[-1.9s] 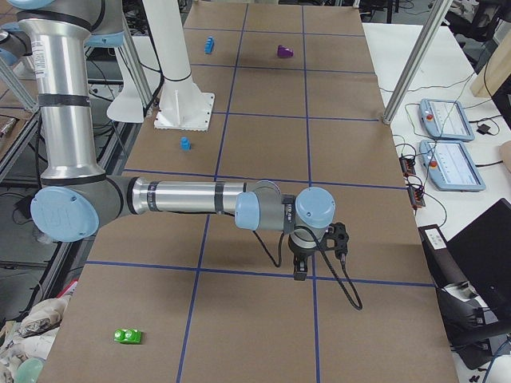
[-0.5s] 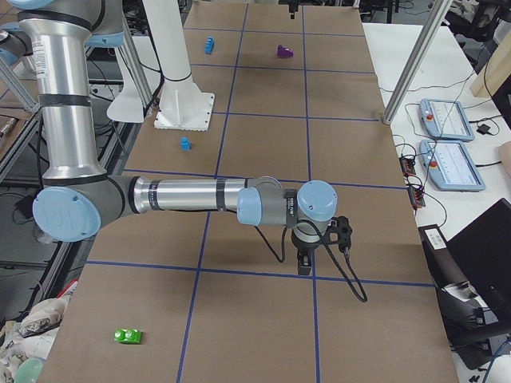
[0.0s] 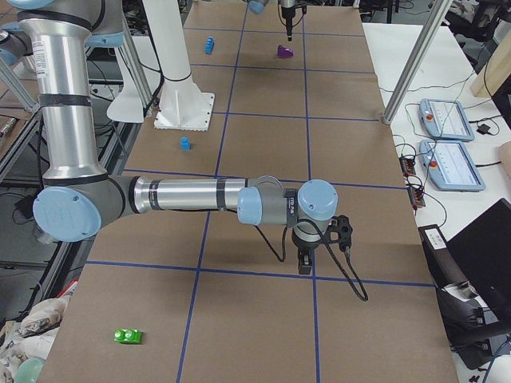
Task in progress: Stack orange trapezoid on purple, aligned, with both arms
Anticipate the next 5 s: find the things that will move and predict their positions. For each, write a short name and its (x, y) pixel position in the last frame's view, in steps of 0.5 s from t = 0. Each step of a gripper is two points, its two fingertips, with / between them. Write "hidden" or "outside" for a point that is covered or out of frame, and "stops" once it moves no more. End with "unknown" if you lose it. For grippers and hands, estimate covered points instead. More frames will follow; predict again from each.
purple trapezoid block: (285, 52) (285, 52) (285, 52) (285, 52) (286, 52) (286, 52) (288, 61) (291, 77) (296, 92) (300, 107) (298, 111)
robot's left gripper: (289, 35)/(288, 43) (288, 44)/(287, 52) (286, 48)/(286, 56) (285, 48)/(284, 56) (282, 49)/(281, 57) (281, 53)/(281, 56) (285, 59)/(284, 62) (289, 74)/(287, 77) (295, 100)/(292, 103) (298, 107)/(295, 111) (294, 110)/(291, 114)
robot's right gripper: (301, 239)/(302, 268) (301, 238)/(302, 267) (302, 237)/(303, 266) (302, 237)/(303, 266) (302, 238)/(303, 267) (302, 237)/(303, 266) (306, 233)/(308, 261) (306, 233)/(310, 260) stops

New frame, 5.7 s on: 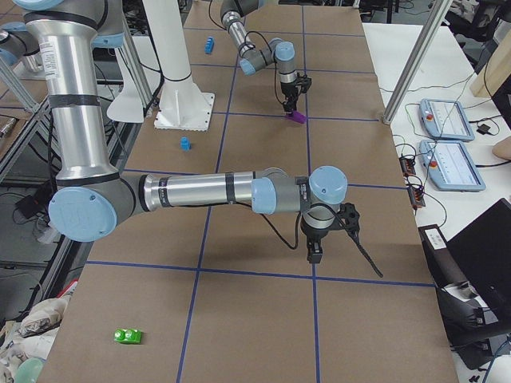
orange trapezoid block: hidden (261, 205) (261, 205) (261, 205) (261, 205) (261, 205) (261, 205) (262, 205) (262, 204) (278, 172) (296, 136)
robot's left gripper: (294, 113)/(291, 118) (299, 106)/(293, 116) (310, 87)/(306, 97) (313, 67)/(310, 76) (312, 62)/(309, 72) stops
robot's right gripper: (307, 231)/(311, 258) (308, 226)/(312, 253) (299, 194)/(301, 219) (278, 183)/(279, 205) (267, 184)/(266, 204) (262, 189)/(262, 208) (262, 192)/(262, 211) (260, 196)/(260, 211) (259, 199)/(259, 210) (264, 191)/(264, 198) (294, 141)/(294, 147)

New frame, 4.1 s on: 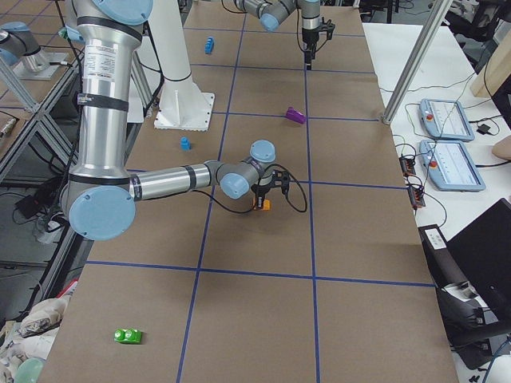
orange trapezoid block: (262, 204) (280, 168) (298, 132) (309, 105) (301, 100) (298, 100) (296, 103) (295, 105) stops
robot's left gripper: (311, 62)/(308, 71) (312, 61)/(308, 71) (313, 59)/(310, 69) (316, 47)/(312, 56) (319, 26)/(313, 35) stops
robot's right gripper: (259, 200)/(259, 209) (266, 188)/(266, 195) (297, 134)/(297, 140) (307, 100)/(306, 105) (300, 98)/(296, 102) (296, 100)/(292, 104) (295, 102)/(291, 106) (295, 104)/(291, 107) stops

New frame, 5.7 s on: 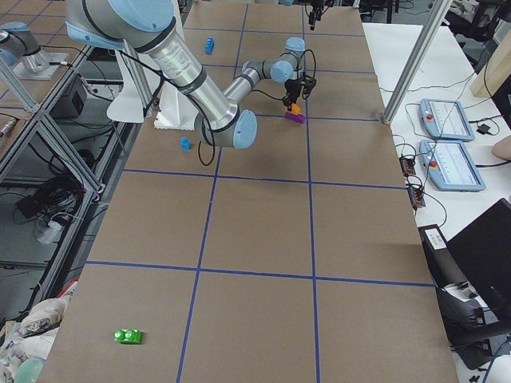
robot's left gripper: (316, 24)/(310, 32) (316, 24)/(310, 32) (316, 24)/(310, 32) (316, 24)/(310, 32) (317, 23)/(310, 32) (316, 16)/(309, 24) (306, 5)/(300, 13) (296, 6)/(291, 13) outside/(290, 3) stops
robot's right gripper: (292, 108)/(289, 111) (293, 108)/(289, 111) (292, 109)/(289, 112) (294, 106)/(288, 113) (299, 96)/(291, 106) (303, 105)/(297, 119) (305, 165)/(306, 185) (293, 207)/(296, 232) (281, 230)/(281, 256) (278, 236)/(278, 263) (281, 238)/(280, 266)

